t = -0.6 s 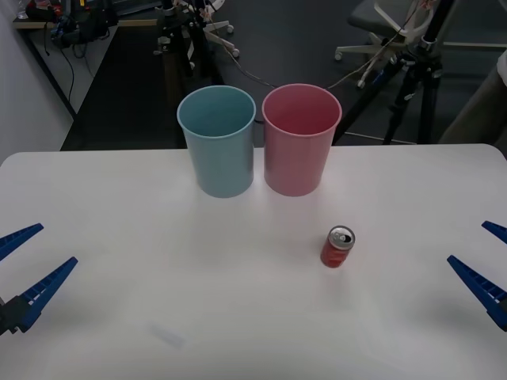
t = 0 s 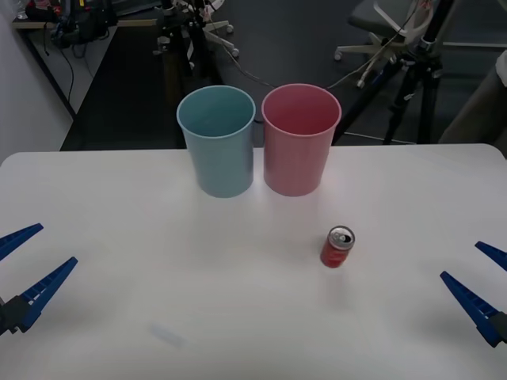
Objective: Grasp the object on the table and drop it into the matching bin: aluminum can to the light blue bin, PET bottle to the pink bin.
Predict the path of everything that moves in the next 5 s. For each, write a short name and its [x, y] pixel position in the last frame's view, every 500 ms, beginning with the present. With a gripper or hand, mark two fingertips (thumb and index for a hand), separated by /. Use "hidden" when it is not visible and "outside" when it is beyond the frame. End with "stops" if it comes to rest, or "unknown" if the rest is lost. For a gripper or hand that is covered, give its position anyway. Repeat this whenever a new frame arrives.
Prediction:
red aluminum can: [337, 247] [337, 247] [337, 247] [337, 247] [337, 247] [337, 247] [337, 247] [336, 248] [335, 248] [327, 227] [313, 198]
hand on the left: outside outside [505, 34]/[501, 48] [499, 27]/[490, 45] [491, 23]/[480, 42] [488, 18]/[476, 37] [485, 14]/[474, 32] [485, 13]/[473, 31] [486, 10]/[474, 28] [485, 2]/[477, 13] outside
hand on the right: outside outside outside outside [503, 35]/[501, 60] [500, 32]/[500, 57] [497, 28]/[499, 53] [497, 27]/[498, 52] [499, 25]/[499, 51] [500, 14]/[502, 37] outside
robot's right gripper: [448, 272]/[480, 245] [435, 304]/[471, 272] [395, 315]/[433, 281] [358, 293]/[397, 266] [329, 278]/[364, 252] [316, 261]/[352, 237] [311, 249]/[348, 227] [320, 243]/[335, 234] [325, 238]/[327, 237] [316, 216]/[318, 215] [302, 187]/[304, 186]

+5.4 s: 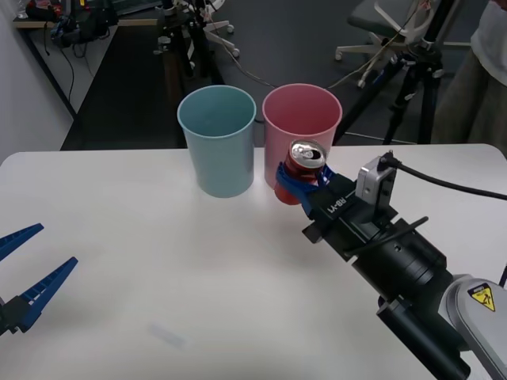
red aluminum can: [300, 173] [276, 129] [252, 85] [232, 61] [222, 74] [211, 96] [200, 119] hidden hidden hidden hidden
robot's right gripper: [285, 154]/[288, 153] [254, 89]/[257, 88] [237, 50]/[240, 49] [221, 48]/[224, 47] [213, 64]/[216, 64] [212, 63]/[215, 63] [193, 68]/[234, 58] [188, 62]/[236, 50] [202, 65]/[251, 48] [266, 106]/[311, 78] [360, 162]/[398, 129]

